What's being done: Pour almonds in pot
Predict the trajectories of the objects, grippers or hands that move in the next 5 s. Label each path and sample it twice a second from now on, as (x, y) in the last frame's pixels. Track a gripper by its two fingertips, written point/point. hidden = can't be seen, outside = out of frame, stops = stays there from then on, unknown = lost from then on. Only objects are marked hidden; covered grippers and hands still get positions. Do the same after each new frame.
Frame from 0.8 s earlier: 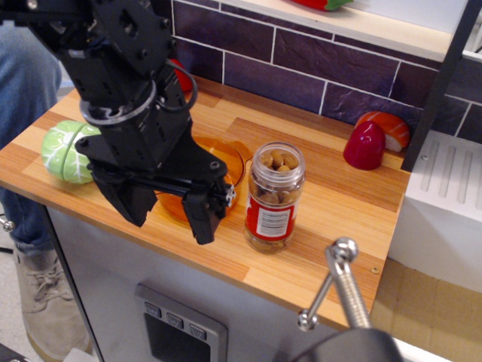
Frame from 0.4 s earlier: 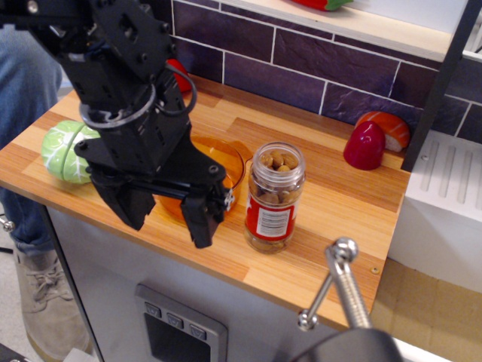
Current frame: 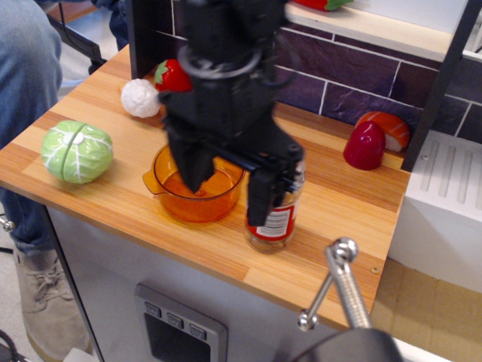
clear almond jar with red label: (273, 198) (273, 198) (273, 198) (273, 198) (266, 203) (258, 209) (256, 212) (268, 209) (268, 193) (271, 193) (260, 189)
almonds: (273, 201) (273, 201) (273, 201) (273, 201) (266, 206) (258, 211) (256, 214) (267, 211) (268, 195) (270, 194) (252, 191)
black robot gripper: (194, 190)/(258, 224) (276, 160)/(307, 207) (320, 155)/(329, 208) (307, 187)/(310, 237) (285, 192)/(284, 241) (263, 191)/(259, 239) (258, 192)/(253, 240) (283, 194)/(279, 229) (285, 176)/(280, 204) (286, 171)/(282, 194) (283, 171)/(266, 186)

